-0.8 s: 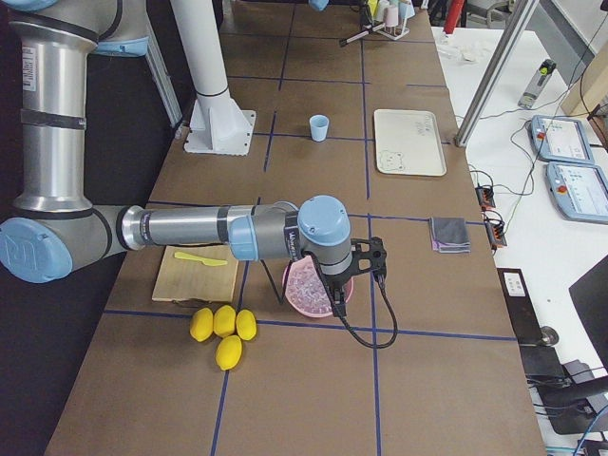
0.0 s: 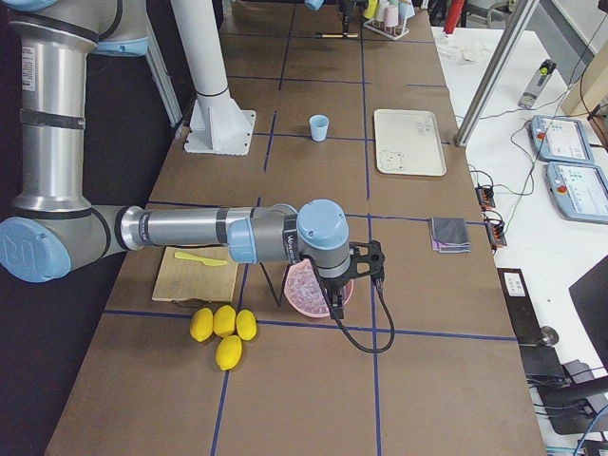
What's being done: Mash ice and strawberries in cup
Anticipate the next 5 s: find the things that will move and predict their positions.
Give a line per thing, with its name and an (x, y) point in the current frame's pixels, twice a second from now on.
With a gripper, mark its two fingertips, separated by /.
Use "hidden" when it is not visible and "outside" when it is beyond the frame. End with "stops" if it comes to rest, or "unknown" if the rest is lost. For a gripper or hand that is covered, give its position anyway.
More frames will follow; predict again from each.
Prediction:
robot's left gripper: (344, 37)/(344, 39) (342, 35)/(341, 38) (340, 34)/(340, 37) (340, 34)/(340, 37) (340, 31)/(340, 38) (343, 27)/(342, 36) (346, 20)/(346, 27) (348, 1)/(347, 8) outside stops
robot's right gripper: (337, 276)/(339, 311) (337, 276)/(339, 311) (337, 276)/(339, 311) (338, 275)/(340, 311) (338, 275)/(340, 310) (339, 275)/(341, 310) (338, 275)/(341, 310) (338, 277)/(339, 312) (336, 279)/(337, 314) (331, 287)/(330, 323) (330, 293)/(329, 329)

